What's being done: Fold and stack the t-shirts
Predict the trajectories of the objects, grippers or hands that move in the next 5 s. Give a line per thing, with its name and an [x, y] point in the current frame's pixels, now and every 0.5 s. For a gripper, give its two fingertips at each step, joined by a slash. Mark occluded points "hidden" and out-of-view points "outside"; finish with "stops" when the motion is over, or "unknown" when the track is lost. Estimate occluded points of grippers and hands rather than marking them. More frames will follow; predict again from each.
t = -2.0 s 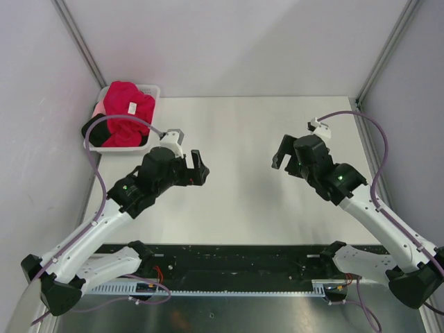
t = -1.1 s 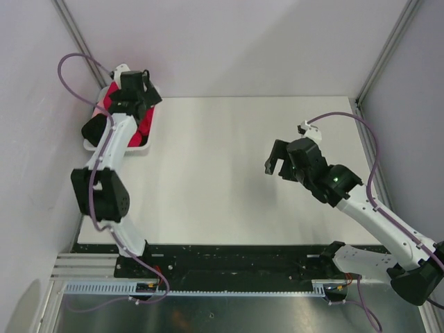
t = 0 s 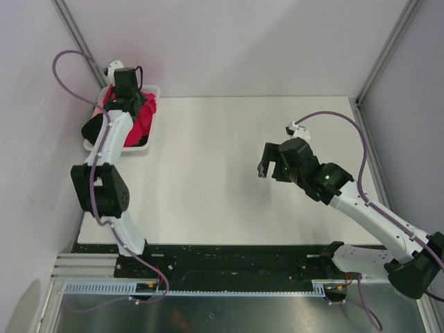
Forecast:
red t-shirt: [129, 114] [176, 100] [213, 131] [250, 161] [249, 167] [245, 167] [243, 168] [244, 166] stops
robot's left gripper: [136, 100]/[136, 100] [171, 58]/[171, 58] [243, 101]/[243, 101] [264, 119]/[275, 122] [211, 143]/[233, 143] [187, 181]/[208, 178] [185, 181]/[205, 178] [183, 181]/[202, 177] [186, 144]/[199, 140] [188, 152]/[199, 150] [185, 149]/[198, 147]
robot's right gripper: [260, 167]/[284, 170] [273, 153]/[297, 158] [284, 151]/[308, 156] [289, 156]/[314, 162] [280, 174]/[303, 178] [263, 191]/[278, 192] [258, 199]/[271, 199] [270, 194]/[270, 194] [293, 163]/[293, 163] [298, 167]/[298, 167] [299, 166]/[299, 166]

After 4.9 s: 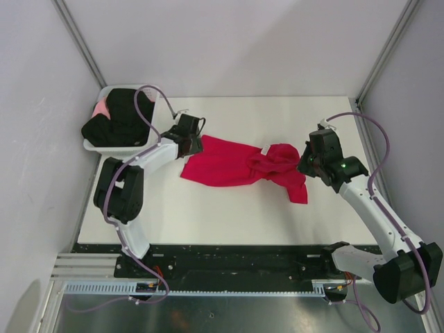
red t-shirt: [246, 165] [246, 165] [247, 163] [254, 150] [257, 130] [260, 135] [262, 139] [255, 154] [253, 160] stops
robot's left gripper: [184, 151]/[197, 149] [190, 154]/[201, 152] [195, 150]/[195, 150] [186, 102]/[186, 102] [163, 79]/[163, 79] [174, 66]/[174, 66] [184, 104]/[184, 104] [191, 109]/[191, 109] [191, 134]/[199, 132] [191, 152]/[198, 151] [190, 160]/[197, 159]
robot's right gripper: [299, 166]/[299, 166] [300, 168]/[300, 168] [301, 165]/[301, 165] [324, 105]/[324, 105] [346, 87]/[346, 87] [348, 59]/[348, 59] [335, 105]/[335, 105] [325, 114]/[325, 114] [316, 140]/[316, 140] [312, 137]/[312, 137] [311, 139]/[311, 139]

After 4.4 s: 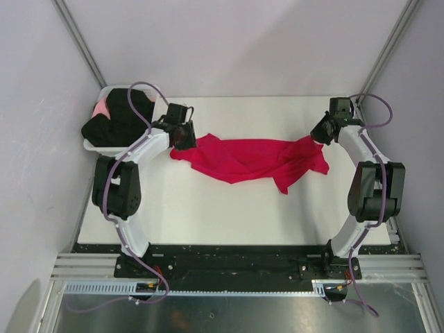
red t-shirt: [253, 160] [253, 160] [253, 160] [253, 160] [254, 159] [258, 156] [257, 160] [257, 160] [258, 160] [266, 151] [275, 141]
robot's left gripper: [189, 148]/[196, 147] [192, 157]/[198, 156] [191, 161]/[198, 160] [194, 164]/[197, 163] [193, 162]/[193, 162] [185, 145]/[185, 145] [192, 166]/[199, 164] [195, 165]/[201, 163] [194, 160]/[194, 160] [157, 121]/[157, 121] [159, 73]/[159, 73]
robot's right gripper: [313, 137]/[313, 137] [311, 139]/[311, 139] [311, 138]/[311, 138] [311, 138]/[311, 138] [316, 131]/[316, 131] [330, 123]/[330, 123] [315, 155]/[315, 155] [312, 155]/[312, 155] [318, 154]/[318, 154] [372, 115]/[372, 115] [387, 71]/[387, 71]

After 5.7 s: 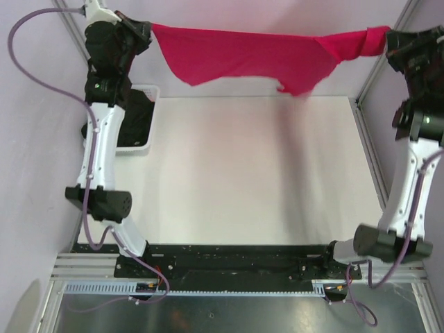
red t-shirt: [267, 57] [254, 116] [246, 164] stops
robot's left gripper: [148, 24]/[148, 24] [165, 154]/[165, 154] [166, 181]/[167, 180] [156, 179]/[162, 174] [161, 187]/[166, 183] [164, 185]/[170, 183] [164, 187]/[169, 184] [165, 187]/[165, 187] [161, 192]/[161, 192] [159, 187]/[159, 187] [158, 185]/[158, 185]
robot's right gripper: [391, 31]/[391, 31] [328, 164]/[328, 164] [312, 190]/[319, 198] [299, 201]/[310, 209] [299, 206]/[310, 213] [302, 202]/[313, 209] [303, 203]/[314, 210] [304, 207]/[315, 214] [302, 219]/[314, 225] [293, 227]/[305, 229] [293, 226]/[304, 227]

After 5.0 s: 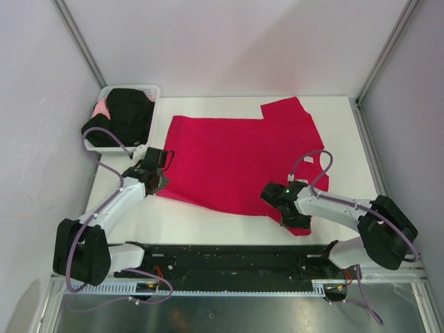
red t-shirt: [246, 165] [246, 164] [246, 163] [246, 160] [246, 155] [246, 151] stops
robot's left gripper: [158, 185]/[158, 185] [157, 185]/[157, 185] [156, 184]/[156, 184] [162, 173]/[162, 173] [161, 165]/[161, 165] [158, 165]/[158, 165] [160, 162]/[160, 162] [152, 163]/[166, 156] [168, 174]/[182, 167] stops
robot's right gripper: [293, 226]/[304, 227] [303, 224]/[303, 224] [309, 201]/[309, 201] [312, 177]/[312, 177] [313, 164]/[313, 164] [319, 158]/[319, 158] [319, 158]/[319, 158] [316, 149]/[324, 159] [290, 177]/[297, 181] [284, 183]/[290, 187] [286, 181]/[286, 181]

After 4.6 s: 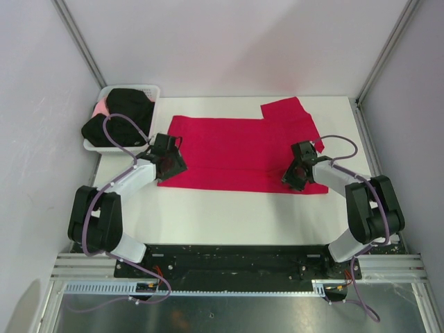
red t-shirt: [246, 151] [246, 151] [246, 150] [246, 150] [245, 150] [245, 150] [243, 153] [240, 156] [240, 157] [242, 158] [246, 160]
robot's left gripper: [169, 176]/[183, 169] [169, 175]/[183, 168] [170, 174]/[183, 167] [169, 176]/[183, 169] [163, 179]/[175, 171] [163, 183]/[173, 176] [160, 188]/[169, 180] [156, 198]/[166, 190] [150, 200]/[160, 191] [146, 208]/[156, 199] [151, 208]/[159, 200]
robot's right gripper: [284, 184]/[290, 187] [284, 174]/[284, 174] [271, 155]/[271, 155] [265, 149]/[276, 151] [298, 163]/[305, 167] [311, 186]/[316, 191] [318, 193]/[322, 198] [321, 196]/[328, 206] [319, 188]/[327, 197] [322, 192]/[322, 192] [331, 197]/[331, 197]

